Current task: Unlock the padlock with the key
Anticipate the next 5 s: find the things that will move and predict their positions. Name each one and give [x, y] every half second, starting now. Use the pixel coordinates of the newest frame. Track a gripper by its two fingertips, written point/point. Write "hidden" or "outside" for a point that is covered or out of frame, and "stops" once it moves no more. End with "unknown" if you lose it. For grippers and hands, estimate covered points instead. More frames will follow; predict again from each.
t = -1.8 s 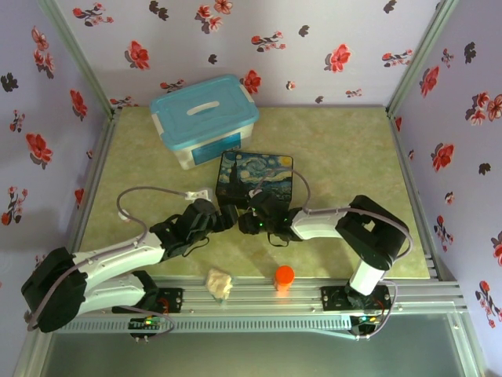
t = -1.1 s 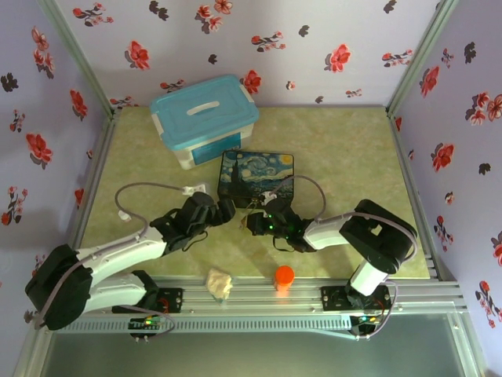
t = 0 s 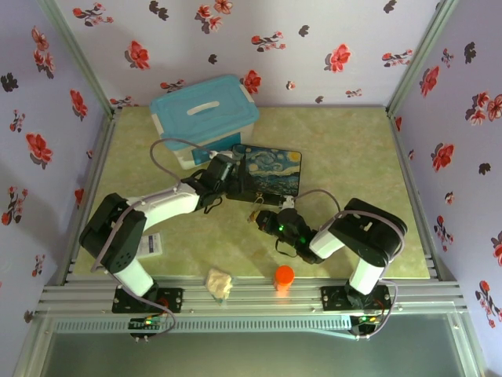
brass padlock: [256, 210] [258, 208] [260, 206] [263, 202] [261, 200] stops
small key: [250, 221] [250, 217] [250, 213] [254, 209] [253, 207] [253, 208] hidden hidden [252, 209] [252, 206] [252, 205]
robot's right gripper: [259, 214]/[259, 214] [258, 211]/[258, 211] [262, 209]/[262, 209] [265, 205]/[265, 205] [267, 202]/[267, 202] [267, 200]/[273, 206] [260, 207]/[269, 211] [258, 204]/[260, 206] [263, 206]/[263, 206] [263, 203]/[263, 203] [262, 202]/[262, 202]

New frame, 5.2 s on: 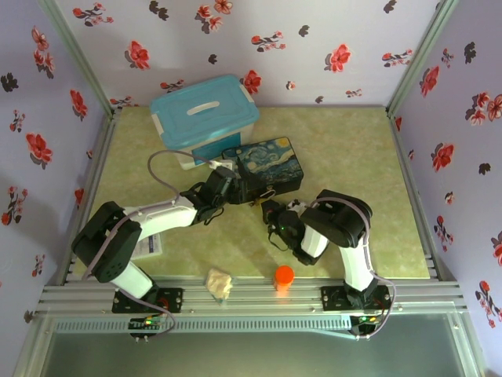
brass padlock: [264, 197] [267, 196] [275, 188] [272, 185] [272, 185] [273, 184] [274, 184] [274, 183] [277, 182] stops
small key: [253, 204] [258, 199] [267, 193] [263, 194] [263, 194] hidden hidden hidden [274, 185] stops
robot's left gripper: [228, 187]/[241, 187] [228, 186]/[241, 187] [229, 186]/[241, 187] [229, 186]/[241, 187] [226, 186]/[241, 187] [220, 187]/[241, 187] [222, 178]/[244, 178] [230, 173]/[249, 176] [231, 172]/[249, 175] [229, 168]/[248, 172] [223, 168]/[242, 173]
robot's right gripper: [263, 201]/[263, 201] [267, 196]/[267, 196] [276, 190]/[276, 190] [287, 189]/[287, 190] [282, 190]/[288, 195] [273, 200]/[283, 197] [265, 200]/[276, 195] [270, 190]/[278, 188] [279, 181]/[286, 181] [296, 180]/[308, 184] [286, 185]/[298, 191]

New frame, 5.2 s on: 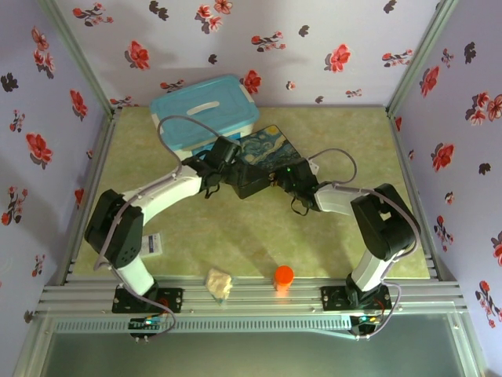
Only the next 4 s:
brass padlock: [277, 181] [277, 181] [278, 190] [277, 192] hidden hidden hidden hidden [303, 214]
small key: [272, 184] [273, 185] [271, 197] [270, 199] [271, 201] [281, 212] [295, 223] [298, 224] [300, 225]
robot's left gripper: [220, 168]/[240, 172] [211, 181]/[231, 185] [208, 186]/[228, 189] [207, 187]/[227, 190] [205, 192]/[226, 195] [205, 193]/[225, 195] [203, 188]/[224, 190] [167, 180]/[196, 178] [129, 184]/[157, 177]
robot's right gripper: [285, 179]/[295, 185] [280, 177]/[290, 184] [285, 192]/[291, 196] [278, 191]/[291, 196] [275, 191]/[285, 193] [291, 205]/[298, 206] [298, 209]/[309, 209] [312, 181]/[335, 186] [344, 172]/[367, 178]

